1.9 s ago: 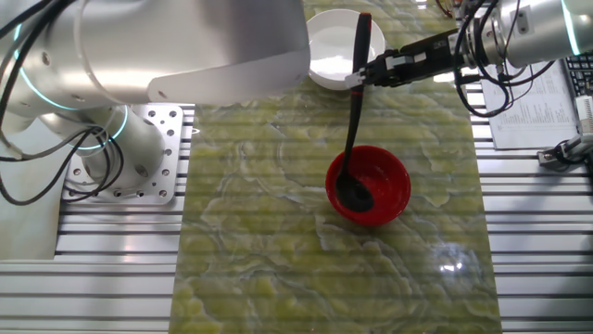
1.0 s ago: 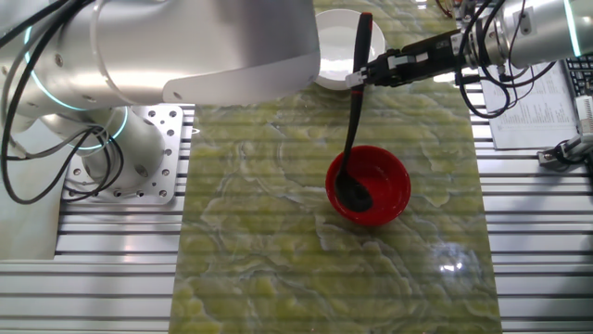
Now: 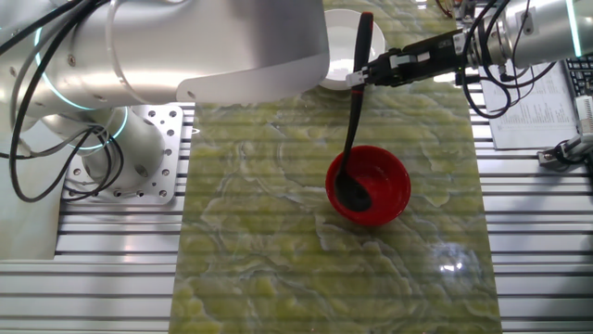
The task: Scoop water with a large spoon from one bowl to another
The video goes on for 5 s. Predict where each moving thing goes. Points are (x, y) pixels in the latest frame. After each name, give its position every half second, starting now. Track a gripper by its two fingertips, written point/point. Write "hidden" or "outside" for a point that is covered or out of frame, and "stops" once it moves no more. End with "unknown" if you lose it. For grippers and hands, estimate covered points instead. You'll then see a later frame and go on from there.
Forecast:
black ladle with red accents: (355, 118) (355, 118) (355, 117) (355, 117) (355, 116) (356, 112) (356, 110) (357, 107) (357, 107) (357, 103) (355, 100)
gripper: (348, 83)/(353, 84) (348, 83)/(353, 84) (349, 82)/(354, 83) (348, 82)/(353, 83) (349, 81)/(354, 83) (350, 77)/(355, 79) (354, 73)/(360, 75) (352, 73)/(359, 74) (352, 72)/(360, 74) (354, 70)/(362, 71) (352, 66)/(362, 68)

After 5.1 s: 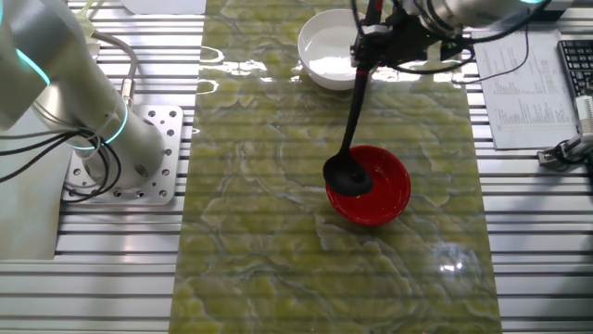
black ladle with red accents: (355, 99) (355, 99) (356, 99) (358, 101) (362, 102) (369, 103) (372, 102) (376, 104) (375, 107) (375, 111) (377, 114)
gripper: (354, 65)/(364, 68) (352, 65)/(362, 67) (356, 66)/(366, 68) (358, 69)/(368, 70) (364, 68)/(375, 69) (365, 72)/(376, 72) (370, 71)/(381, 71) (379, 74)/(390, 75) (378, 75)/(389, 77) (380, 80)/(390, 82) (380, 83)/(390, 85)

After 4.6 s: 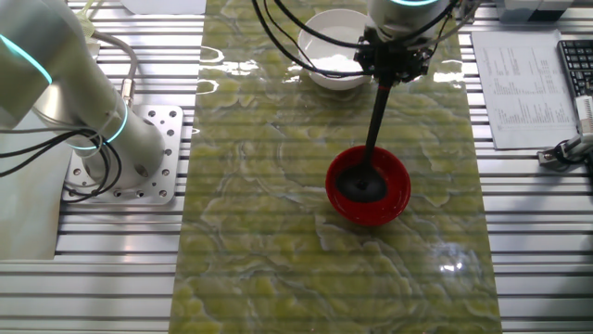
black ladle with red accents: (375, 111) (377, 114) (378, 116) (378, 118) (379, 120) stops
gripper: (380, 80)/(390, 83) (380, 84)/(390, 85) (379, 87)/(389, 88) (379, 90)/(389, 91) (378, 92)/(388, 94) stops

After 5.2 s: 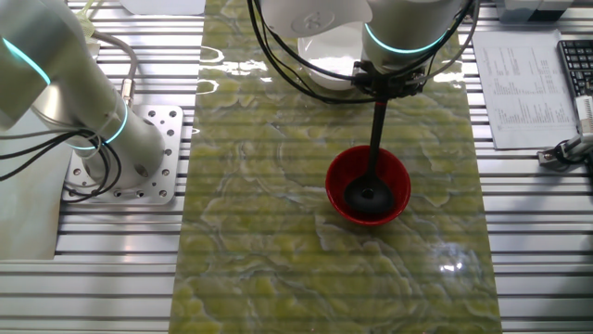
gripper: (376, 96)/(386, 97) (376, 96)/(386, 97) (375, 97)/(385, 98) (375, 97)/(385, 98) (375, 98)/(385, 99) (373, 99)/(385, 100) (369, 99)/(389, 100) (369, 99)/(389, 101) (374, 96)/(390, 100) (384, 91)/(385, 92) (390, 102)/(390, 102)

